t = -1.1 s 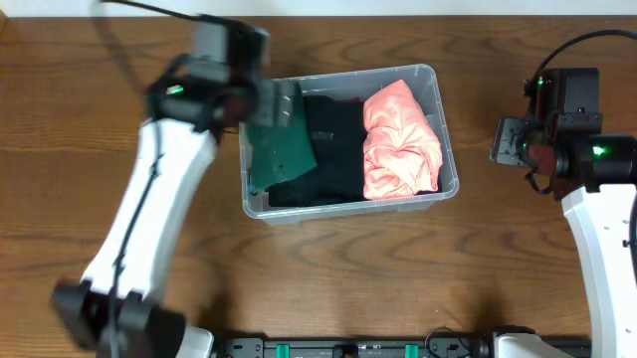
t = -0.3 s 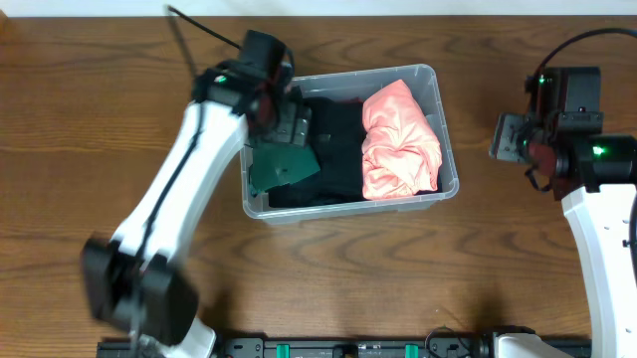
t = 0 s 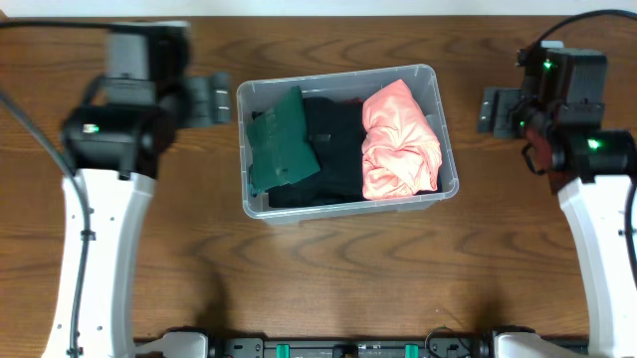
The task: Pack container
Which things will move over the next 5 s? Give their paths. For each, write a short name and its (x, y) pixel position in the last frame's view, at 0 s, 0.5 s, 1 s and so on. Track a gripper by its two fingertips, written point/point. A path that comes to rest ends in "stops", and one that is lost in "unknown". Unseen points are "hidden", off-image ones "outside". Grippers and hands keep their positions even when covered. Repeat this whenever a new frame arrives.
robot's left gripper: (156, 93)/(217, 92) (87, 136)/(147, 119) (123, 212)/(183, 201) (145, 262)/(201, 252) (145, 262)/(201, 252) (145, 262)/(201, 252) (145, 262)/(201, 252) (145, 262)/(201, 252) (158, 249)/(215, 248) (177, 206)/(230, 210) (177, 200)/(230, 204)
robot's right gripper: (484, 99)/(538, 102) (475, 128)/(533, 131) (490, 200)/(552, 204) (483, 246)/(543, 249) (485, 241)/(545, 244) (477, 195)/(534, 197) (468, 198)/(521, 199) stops

